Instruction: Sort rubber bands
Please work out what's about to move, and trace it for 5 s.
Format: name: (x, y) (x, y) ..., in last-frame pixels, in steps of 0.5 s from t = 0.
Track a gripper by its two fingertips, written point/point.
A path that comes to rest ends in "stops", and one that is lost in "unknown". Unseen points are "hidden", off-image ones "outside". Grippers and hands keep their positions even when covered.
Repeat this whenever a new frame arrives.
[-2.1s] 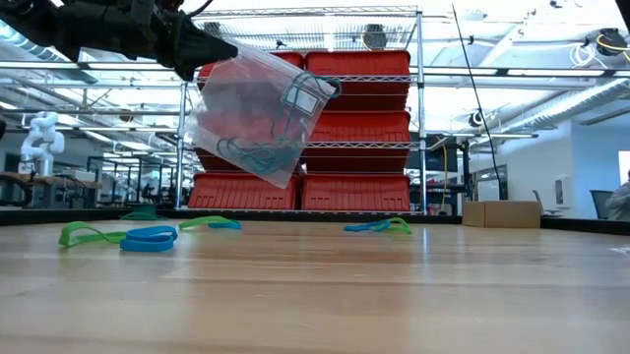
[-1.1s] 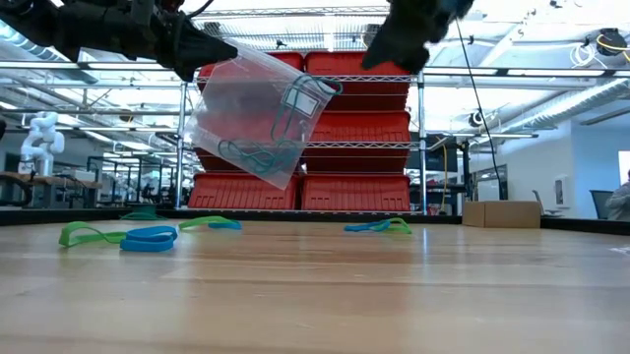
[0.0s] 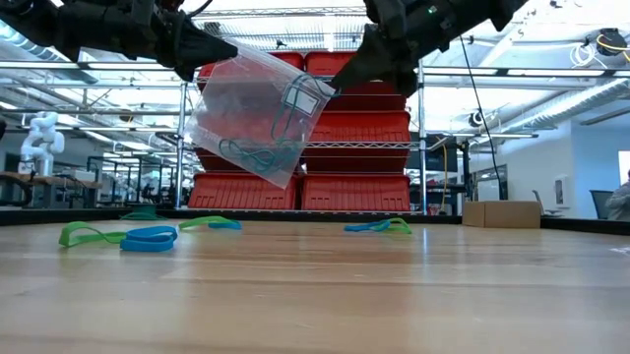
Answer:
clear zip bag with rubber bands: (258, 114) (265, 117) (265, 120) (261, 119) (269, 119) (269, 130) (267, 140) (270, 132) (273, 125) (275, 125) (277, 122)
thin dark green rubber band: (303, 103) (295, 93) (282, 103) (277, 137) (283, 152) (281, 164) (276, 178) (278, 171) (280, 163) (283, 164) (287, 160)
bundle of dark green rubber bands: (259, 156) (264, 160) (267, 160) (267, 158) (272, 160) (268, 171) (264, 182) (267, 174) (269, 166) (275, 167) (278, 163)
robot's left gripper: (237, 53)/(237, 53) (244, 59)/(244, 59) (251, 63)/(251, 63) (251, 61)/(251, 61) (251, 61)/(251, 61) (250, 61)/(250, 61) (254, 79)/(254, 79) (255, 65)/(255, 65) (257, 60)/(257, 60) (256, 60)/(256, 60) (258, 54)/(258, 54)
robot's right gripper: (332, 82)/(333, 83) (313, 26)/(313, 26) (280, 58)/(280, 58) (273, 85)/(275, 87) (311, 56)/(314, 62) (378, 120)/(378, 120) (365, 126)/(365, 126) (354, 112)/(357, 118) (350, 101)/(350, 101) (387, 130)/(389, 133) (382, 95)/(383, 103)

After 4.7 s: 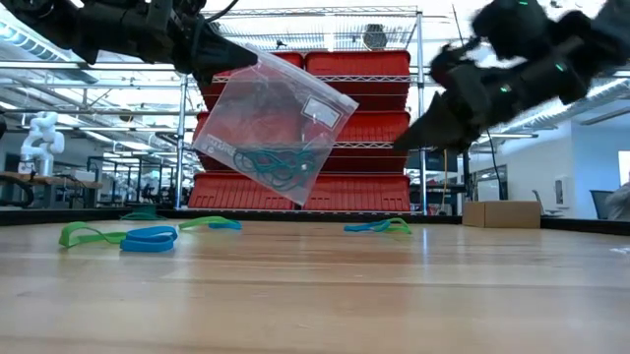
clear zip bag with rubber bands: (276, 125) (279, 120) (281, 122) (288, 126) (297, 129) (301, 133) (290, 142) (289, 142) (294, 145) (334, 167) (399, 236)
thin dark green rubber band: (283, 164) (289, 157) (293, 158) (304, 160) (323, 155) (335, 151) (328, 159) (329, 159) (338, 159) (376, 168) (433, 236)
bundle of dark green rubber bands: (275, 167) (280, 160) (282, 162) (294, 165) (313, 162) (324, 161) (317, 170) (316, 170) (327, 170) (370, 178) (430, 237)
robot's left gripper: (257, 60)/(257, 60) (258, 53)/(258, 53) (258, 53)/(258, 53) (254, 79)/(255, 79) (253, 83)/(255, 79) (281, 60)/(280, 51) (310, 72)/(312, 64) (311, 79)/(312, 75) (311, 79)/(311, 79) (308, 84)/(308, 84) (308, 85)/(308, 85)
robot's right gripper: (391, 140)/(393, 146) (351, 91)/(354, 98) (345, 102)/(346, 105) (346, 91)/(346, 91) (353, 72)/(353, 72) (330, 73)/(330, 73) (320, 80)/(320, 80) (319, 79)/(319, 79) (320, 80)/(320, 80) (321, 72)/(322, 73) (328, 68)/(329, 71)

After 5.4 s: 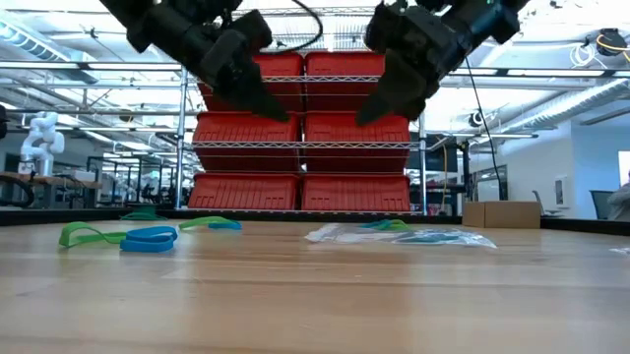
clear zip bag with rubber bands: (401, 236) (401, 236) (408, 237) (384, 232) (344, 173) (336, 151) (328, 129) (325, 123) (319, 126) stops
thin dark green rubber band: (434, 237) (434, 237) (441, 237) (433, 243) (330, 198) (320, 174) (311, 151) (306, 145) (298, 145) (295, 152) (295, 150)
bundle of dark green rubber bands: (431, 238) (431, 238) (438, 238) (433, 244) (349, 206) (337, 182) (324, 158) (316, 151) (306, 151) (304, 159) (304, 157)
robot's left gripper: (286, 121)/(286, 121) (271, 144)/(271, 144) (261, 143)/(261, 143) (262, 140)/(262, 140) (276, 90)/(276, 88) (285, 63)/(284, 51) (288, 74)/(289, 63) (289, 70)/(289, 69) stops
robot's right gripper: (357, 119)/(357, 124) (351, 190)/(345, 191) (343, 230)/(331, 228) (331, 218)/(331, 218) (331, 119)/(331, 119) (335, 76)/(335, 76) (326, 70)/(326, 70) (327, 70)/(327, 70) (317, 66)/(318, 68) (295, 47)/(296, 58) (290, 58)/(290, 62)

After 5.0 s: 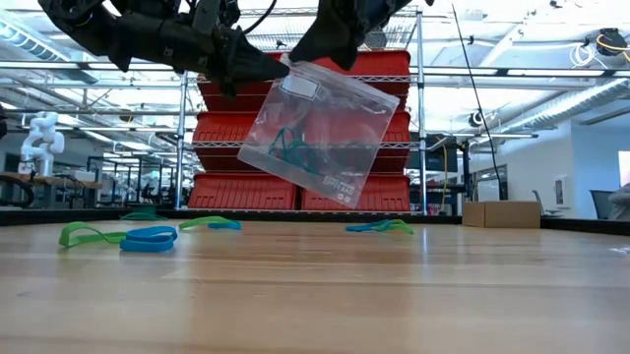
clear zip bag with rubber bands: (320, 129) (304, 137) (291, 137) (286, 127) (286, 117) (286, 111) (290, 108) (294, 127) (291, 177) (296, 199) (296, 216)
thin dark green rubber band: (295, 150) (278, 152) (263, 148) (266, 139) (266, 129) (268, 122) (272, 121) (281, 141) (286, 191) (295, 218) (299, 223)
bundle of dark green rubber bands: (304, 157) (283, 161) (270, 158) (277, 149) (277, 139) (281, 132) (285, 131) (292, 149) (295, 198) (301, 220) (303, 224)
robot's left gripper: (289, 72)/(289, 72) (289, 71)/(289, 71) (289, 68)/(289, 68) (287, 57)/(287, 57) (279, 44)/(279, 44) (279, 45)/(279, 45) (279, 44)/(279, 44) (279, 58)/(279, 58) (283, 136)/(283, 136) (292, 163)/(297, 161) (279, 166)/(286, 164)
robot's right gripper: (290, 58)/(290, 62) (296, 68)/(296, 68) (310, 81)/(310, 81) (327, 95)/(327, 95) (343, 100)/(343, 100) (357, 101)/(357, 102) (362, 102)/(362, 106) (361, 101)/(361, 107) (370, 95)/(369, 100) (372, 95)/(371, 98) (396, 103)/(395, 103)

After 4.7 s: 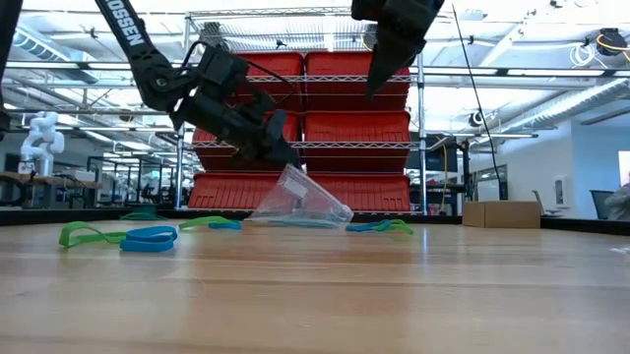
clear zip bag with rubber bands: (297, 203) (295, 224) stops
empty clear zip bag: (624, 250) (624, 250) (576, 245) (529, 241) (488, 237) (488, 237) (485, 235) (459, 191) (406, 131) (382, 122) (379, 121)
robot's left gripper: (292, 161)/(298, 159) (275, 139)/(282, 136) (282, 102)/(286, 97) (283, 100)/(287, 96) (287, 97)/(290, 93) (289, 99)/(292, 95) (293, 94)/(294, 93) (296, 89)/(297, 87) (305, 44)/(299, 36) (328, 54)/(325, 43) (333, 53)/(332, 48)
robot's right gripper: (367, 91)/(367, 94) (448, 139)/(448, 139) outside (555, 251)/(555, 251) (444, 180)/(444, 180) (496, 206)/(476, 201) (483, 250)/(475, 244) (435, 153)/(435, 153) (391, 56)/(391, 56) (370, 51)/(370, 51) (367, 49)/(367, 49)

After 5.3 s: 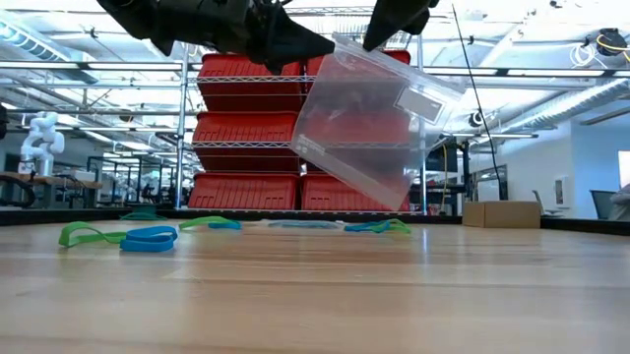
empty clear zip bag: (377, 121) (374, 124) (363, 127) (358, 131) (366, 135) (372, 137) (364, 133) (357, 132) (352, 130) (349, 129) (362, 136)
robot's right gripper: (366, 48)/(366, 48) (351, 35)/(353, 40) (342, 39)/(345, 45) (341, 52)/(344, 57) (345, 57)/(346, 58) (358, 62)/(358, 62) (349, 54)/(349, 54) (344, 50)/(344, 50) (344, 49)/(344, 49) (344, 50)/(344, 50) (354, 58)/(354, 58)

